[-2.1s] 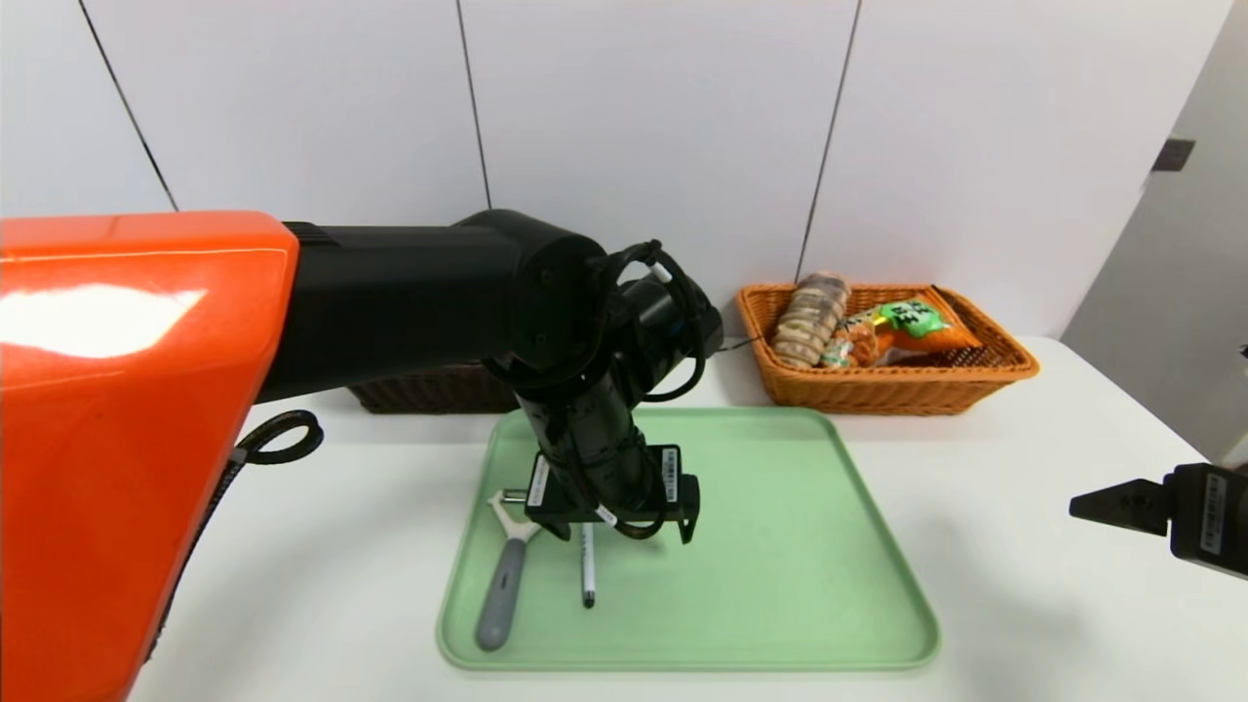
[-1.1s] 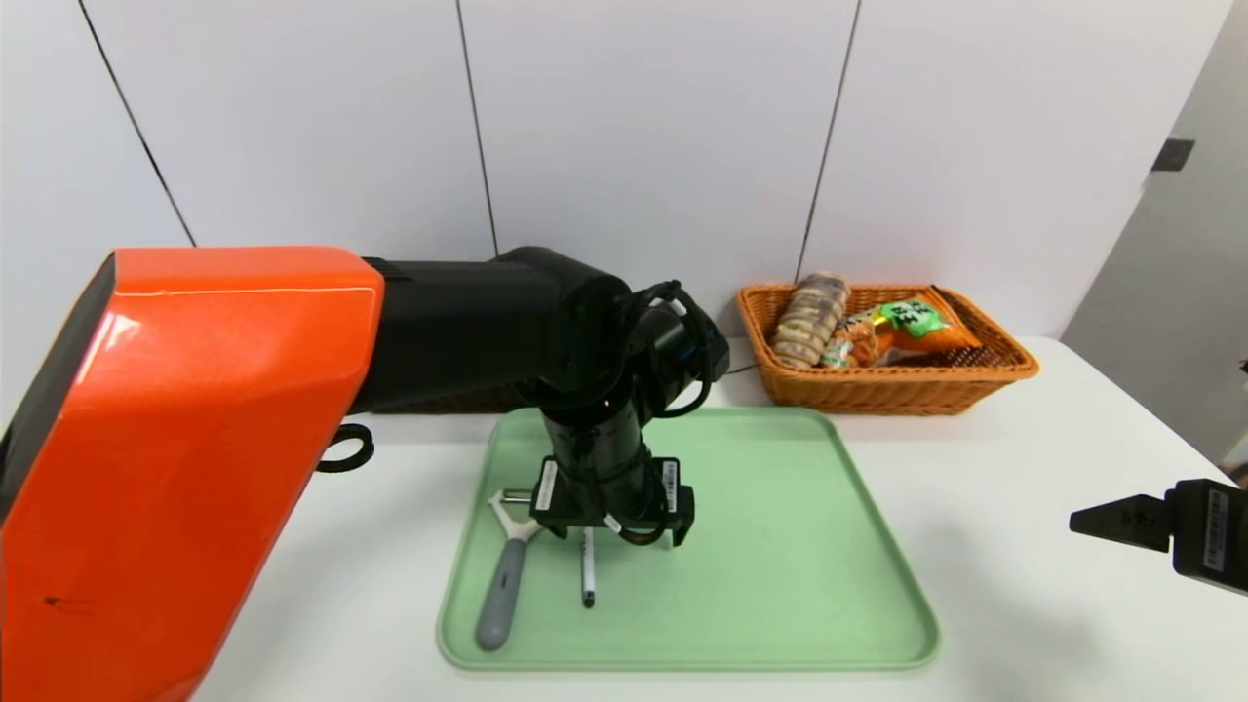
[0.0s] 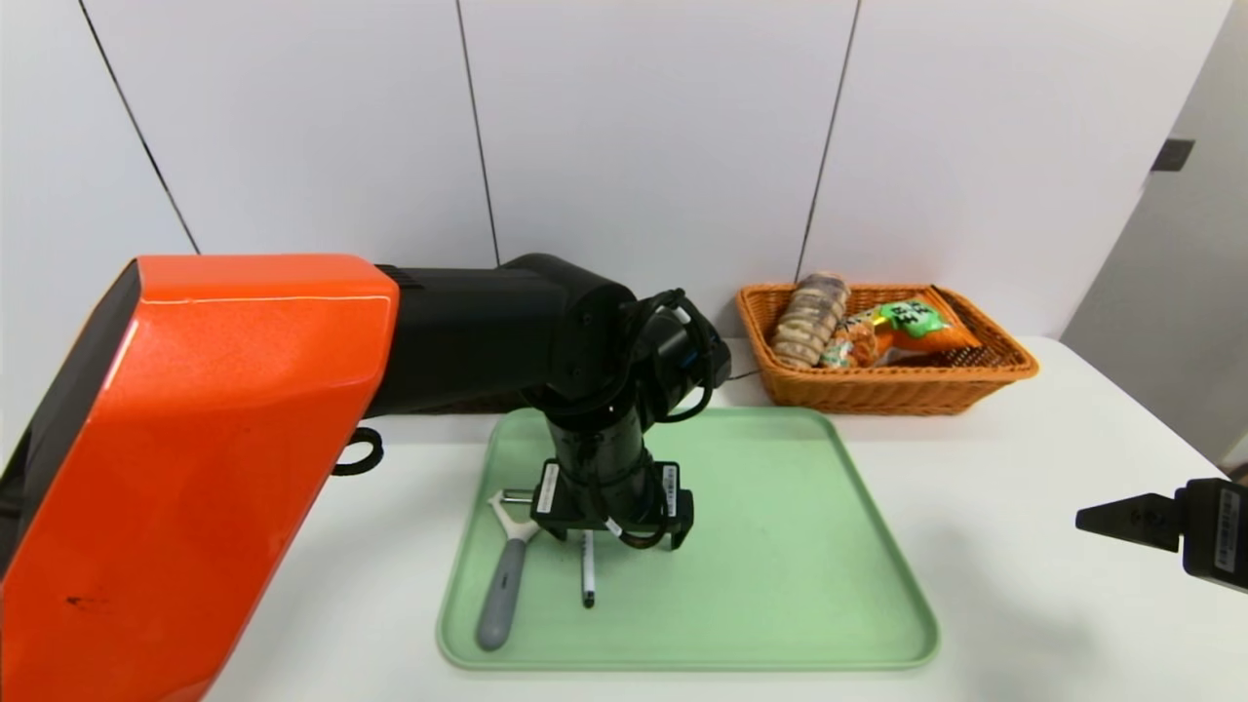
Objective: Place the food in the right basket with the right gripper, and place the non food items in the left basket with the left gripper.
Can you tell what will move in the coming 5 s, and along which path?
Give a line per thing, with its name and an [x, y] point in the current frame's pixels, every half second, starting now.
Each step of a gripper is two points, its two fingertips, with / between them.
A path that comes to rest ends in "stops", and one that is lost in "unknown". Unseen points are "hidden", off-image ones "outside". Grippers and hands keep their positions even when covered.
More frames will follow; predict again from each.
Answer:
white marker pen: [587, 550] [587, 550] [604, 549] [625, 518] [644, 467] [619, 422] [564, 381] [509, 339] [486, 332] stops
robot's left gripper: [569, 533]/[672, 537] [566, 532]/[668, 537] [590, 534]/[646, 538] [617, 537]/[619, 537] [639, 492]/[641, 492] [602, 289]/[605, 288] [503, 273]/[505, 272] [490, 305]/[491, 304] [489, 328]/[491, 327] [481, 330]/[497, 324] [446, 318]/[497, 304]

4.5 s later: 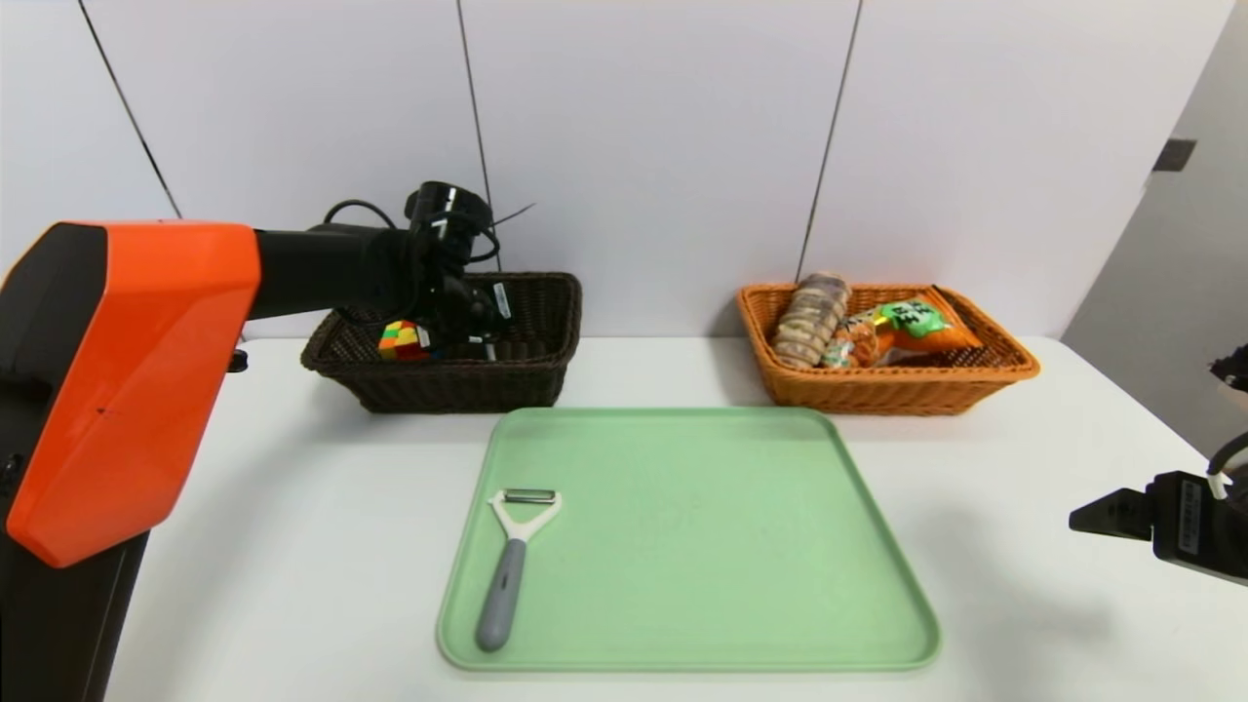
robot's left gripper: [483, 330]/[496, 326] [448, 318]/[497, 305] [416, 308]/[489, 292] [365, 387]/[474, 377] [405, 452]/[527, 442] [429, 516]/[551, 511] [453, 534]/[571, 529] [478, 549]/[592, 543] [486, 560]/[597, 556] [487, 567]/[596, 566] [497, 570]/[588, 569]
robot's right gripper: [1078, 527]/[1220, 568] [1078, 531]/[1220, 572] [1078, 533]/[1220, 574] [1077, 533]/[1219, 574] [1075, 531]/[1216, 572] [1072, 532]/[1213, 572] [1067, 538]/[1208, 576] [1063, 539]/[1203, 577] stops

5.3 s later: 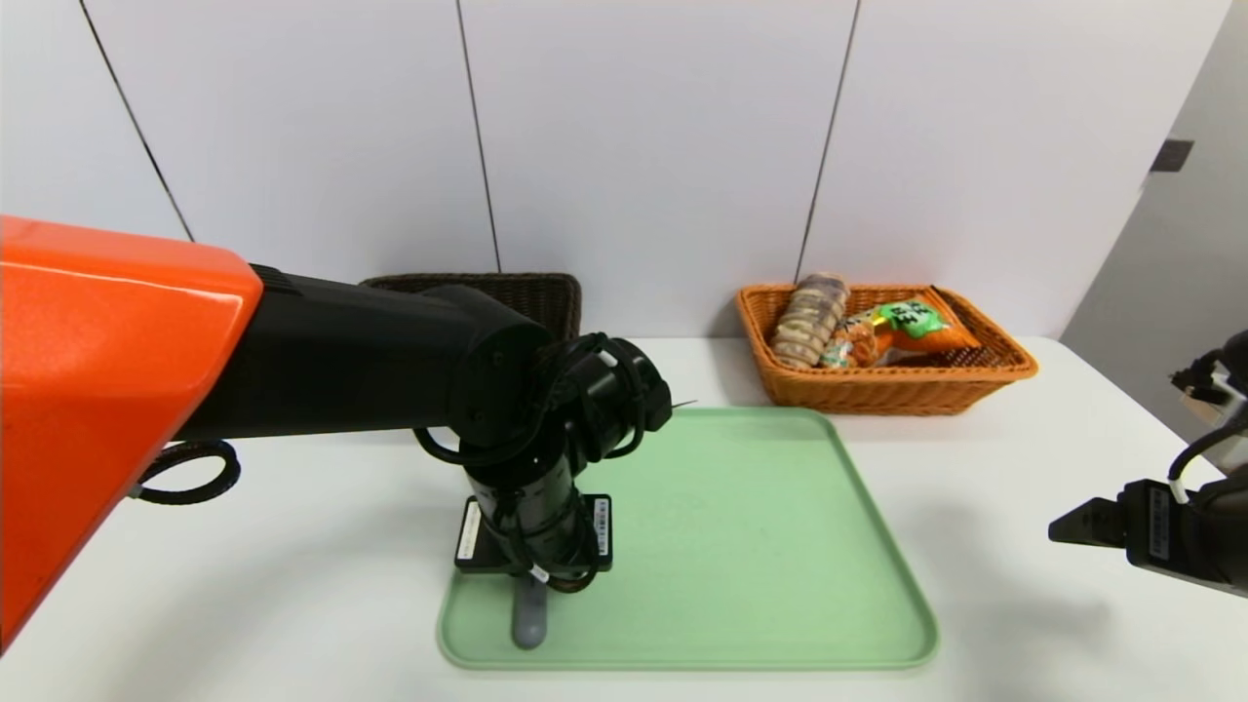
gray-handled peeler: [532, 566] [546, 524] [553, 465] [512, 302] [455, 258] [472, 308] [451, 331] [459, 342] [467, 345] stops
robot's left gripper: [517, 572]/[569, 572] [533, 575]/[548, 575] [554, 476]/[570, 475] [507, 307]/[524, 304] [448, 258]/[463, 254] [470, 302]/[482, 299] [447, 326]/[458, 323] [427, 332]/[470, 322] [384, 284]/[457, 268] [171, 291]/[302, 294] outside/[59, 471]
robot's right gripper: [1056, 538]/[1195, 575] [1055, 537]/[1193, 574] [1054, 537]/[1193, 575] [1056, 536]/[1195, 573] [1063, 532]/[1203, 570] [1073, 529]/[1215, 568] [1076, 534]/[1218, 573] [1078, 534]/[1220, 573] [1081, 532]/[1224, 571] [1032, 452]/[1154, 460] [1037, 377]/[1160, 343]

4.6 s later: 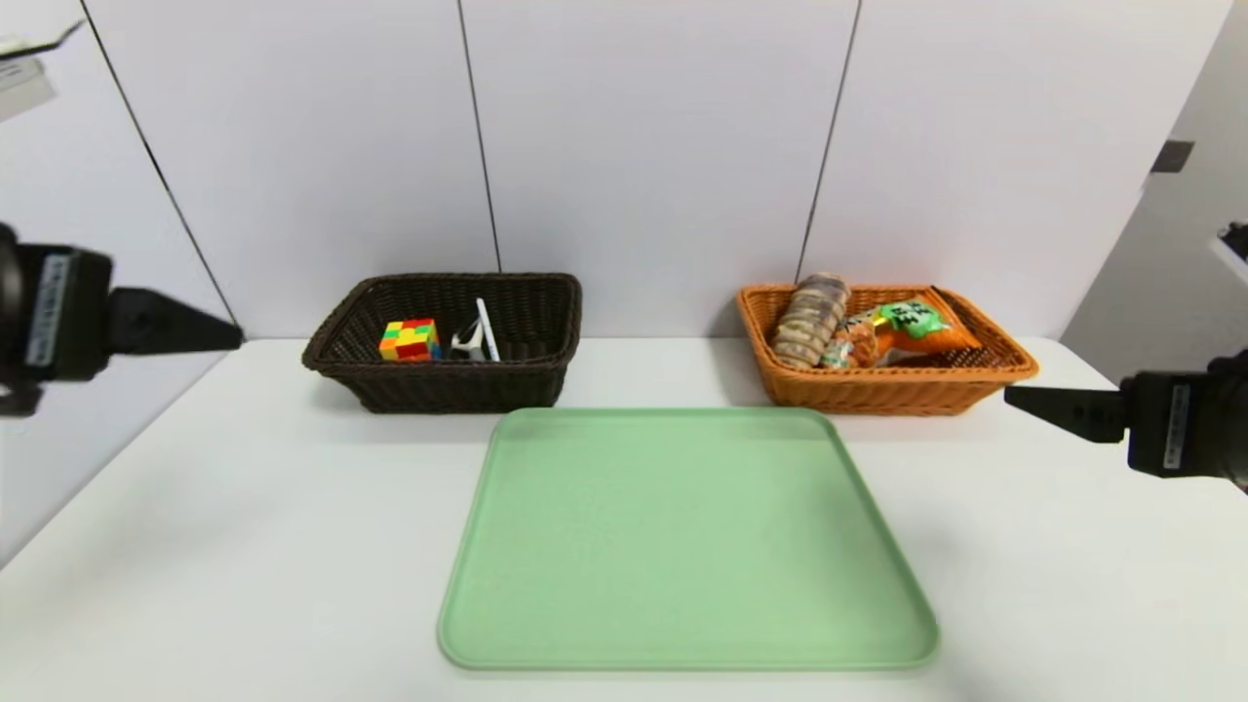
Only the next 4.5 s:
robot's left gripper: [107, 316]/[250, 324] outside/[14, 480] outside outside outside outside stops
robot's right gripper: [1016, 410]/[1133, 410] [1068, 376]/[1198, 345] outside outside outside outside outside outside outside outside

